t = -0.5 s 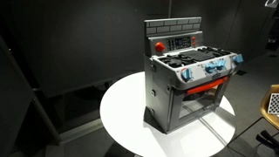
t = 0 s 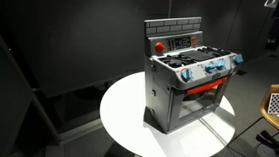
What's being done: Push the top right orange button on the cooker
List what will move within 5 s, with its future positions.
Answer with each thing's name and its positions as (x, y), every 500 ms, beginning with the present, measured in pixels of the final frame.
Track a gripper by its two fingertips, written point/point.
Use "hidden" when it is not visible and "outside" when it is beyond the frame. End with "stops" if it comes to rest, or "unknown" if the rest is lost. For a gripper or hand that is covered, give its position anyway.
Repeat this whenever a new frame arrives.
black robot gripper: (267, 48)/(277, 51) (250, 44)/(262, 46) (233, 40)/(247, 41) (218, 37)/(232, 37) (207, 38)/(223, 38) (200, 38)/(216, 38) (197, 39)/(212, 38) (194, 39)/(210, 39) (195, 40)/(210, 39) (207, 38)/(223, 37) (226, 34)/(243, 32)

